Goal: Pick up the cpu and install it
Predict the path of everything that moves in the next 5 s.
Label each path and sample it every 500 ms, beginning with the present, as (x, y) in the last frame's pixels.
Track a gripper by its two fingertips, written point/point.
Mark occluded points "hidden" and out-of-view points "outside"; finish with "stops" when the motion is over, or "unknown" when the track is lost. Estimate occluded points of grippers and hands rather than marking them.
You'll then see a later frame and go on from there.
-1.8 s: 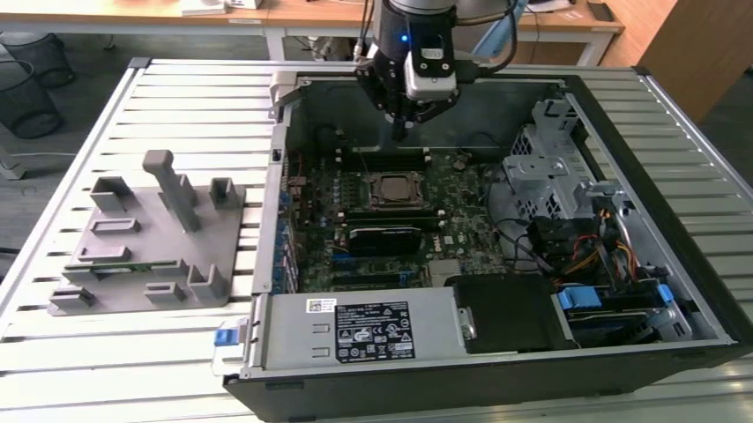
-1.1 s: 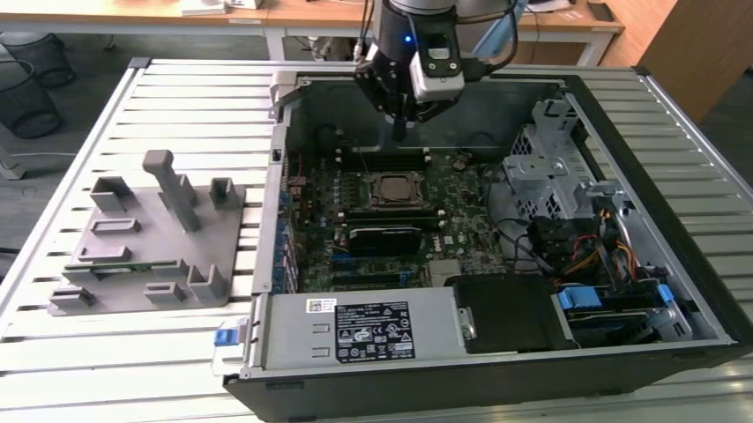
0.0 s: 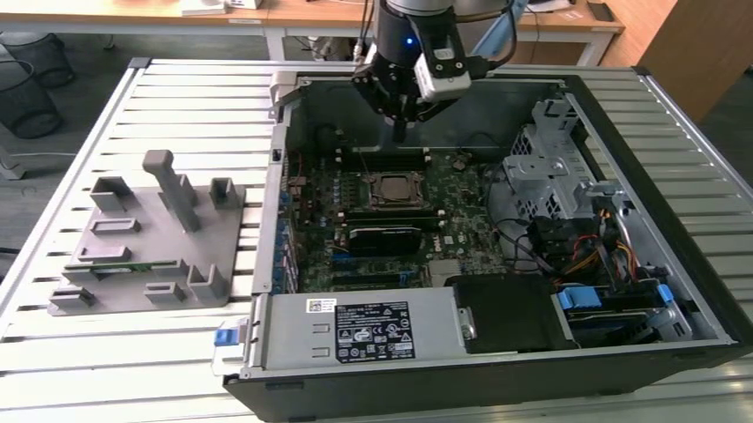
gripper: (398, 147)/(398, 147) (395, 148)/(395, 148) (395, 149)/(395, 149) (393, 150)/(393, 150) (382, 152)/(382, 152) (372, 153)/(372, 153) (370, 154)/(369, 154) (367, 156)/(366, 156) (363, 159)/(362, 159) stops

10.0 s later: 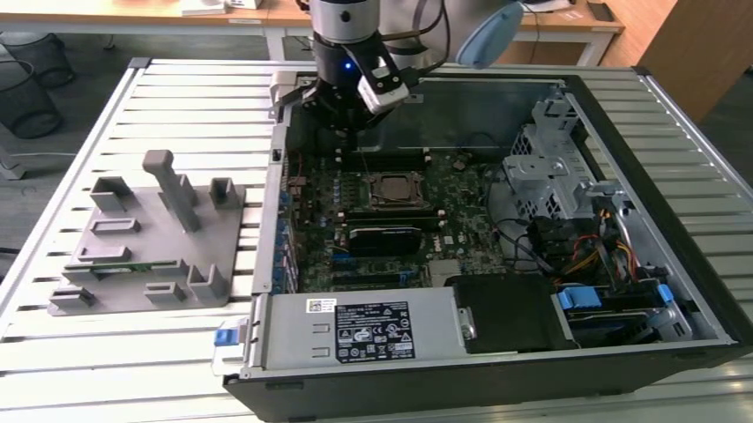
metal CPU socket lever: (365, 165) (373, 165) (381, 165) (389, 165) stops
gripper: (353, 154)/(353, 154) (357, 154)/(357, 154) (367, 154)/(367, 154) (377, 153)/(376, 153) (378, 152)/(378, 152) (381, 152)/(381, 152) (382, 152)/(382, 152) (383, 154)/(383, 154) (385, 156)/(385, 156) stops

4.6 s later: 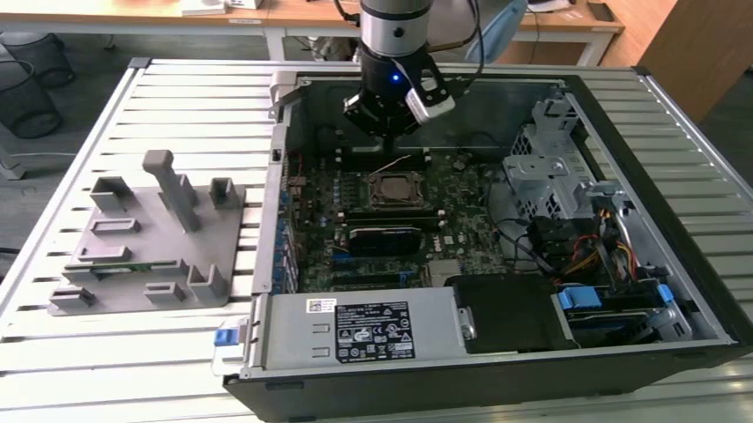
gripper: (388, 157)/(387, 157) (388, 159)/(388, 159) (389, 161)/(388, 161) (390, 162)/(389, 162) (391, 163)/(391, 163) (393, 164)/(392, 164) (394, 164)/(393, 164) (395, 165)/(395, 165) stops

